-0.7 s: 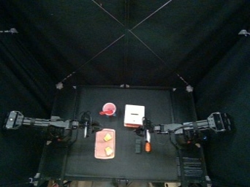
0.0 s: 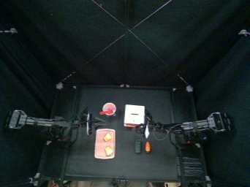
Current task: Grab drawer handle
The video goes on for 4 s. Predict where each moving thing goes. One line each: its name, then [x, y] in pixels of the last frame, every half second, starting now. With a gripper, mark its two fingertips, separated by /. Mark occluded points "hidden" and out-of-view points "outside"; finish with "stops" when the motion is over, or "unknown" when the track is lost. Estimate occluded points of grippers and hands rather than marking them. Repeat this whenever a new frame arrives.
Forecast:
robot's left gripper: [104, 121]/[104, 128] [111, 114]/[112, 119] [115, 112]/[117, 117] [121, 111]/[123, 116] [126, 112]/[128, 116] [130, 112]/[131, 115] stops
robot's right gripper: [133, 130]/[134, 127] [134, 126]/[135, 124] [137, 125]/[139, 124] [138, 126]/[141, 125] [137, 131]/[140, 129] [133, 134]/[139, 130] [130, 132]/[136, 128] [129, 129]/[136, 126] [130, 126]/[137, 124]

